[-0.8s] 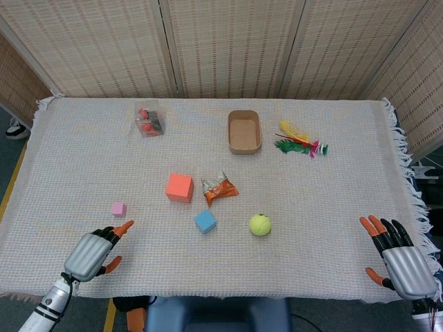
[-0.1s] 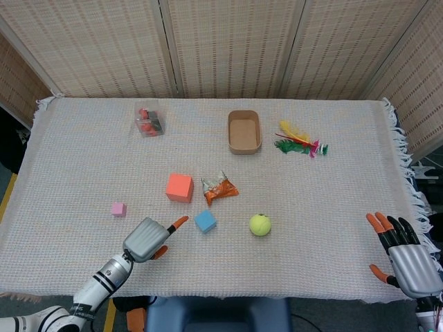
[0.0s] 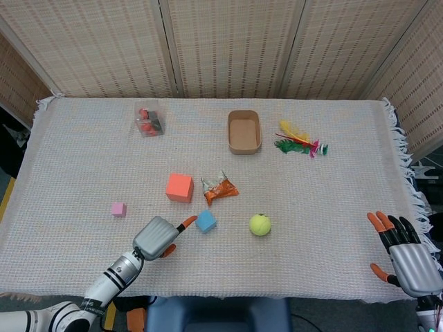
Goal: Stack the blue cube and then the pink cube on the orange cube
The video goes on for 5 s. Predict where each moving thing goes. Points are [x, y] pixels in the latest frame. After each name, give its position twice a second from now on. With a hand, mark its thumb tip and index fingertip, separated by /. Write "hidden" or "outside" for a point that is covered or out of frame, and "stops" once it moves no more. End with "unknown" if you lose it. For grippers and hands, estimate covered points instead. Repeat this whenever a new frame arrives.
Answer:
blue cube: [206, 221] [206, 221] [205, 222] [206, 224] [194, 214] [177, 195] [178, 185] stops
left robot hand: [174, 246]/[197, 216] [189, 240]/[210, 213] [196, 234]/[214, 213] [198, 234]/[214, 216] [187, 224]/[199, 203] [173, 205]/[179, 182] [174, 195]/[179, 171] [175, 195]/[181, 170] [176, 195]/[182, 170] stops
right robot hand: [371, 264]/[368, 214] [374, 262]/[373, 211] [377, 260]/[377, 209] [377, 260]/[376, 209] [374, 261]/[372, 210] [373, 261]/[369, 211] [374, 260]/[372, 209] [376, 259]/[374, 208] stops

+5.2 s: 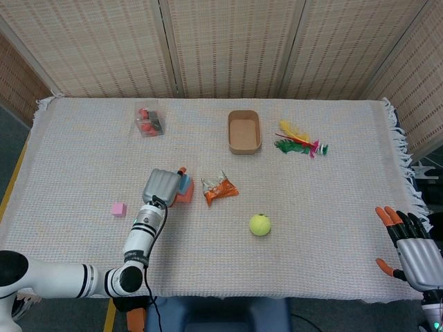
pink cube: [119, 209] [119, 209] [119, 209] [119, 209] [120, 209] [122, 207] [140, 195] [166, 182] hidden hidden hidden
left robot hand: [176, 197]/[185, 169] [155, 208]/[165, 177] [132, 228]/[141, 198] [124, 227]/[130, 199] [121, 220]/[123, 199] [122, 214]/[123, 196] [139, 203]/[143, 184] [167, 190]/[176, 169] [181, 188]/[195, 171] [179, 187]/[193, 168] [176, 187]/[191, 166]
right robot hand: [377, 259]/[376, 207] [374, 261]/[372, 210] [372, 262]/[369, 211] [372, 262]/[368, 212] [371, 262]/[368, 211] [371, 263]/[367, 212] [371, 263]/[367, 212] [372, 262]/[369, 211] [374, 260]/[373, 209] stops

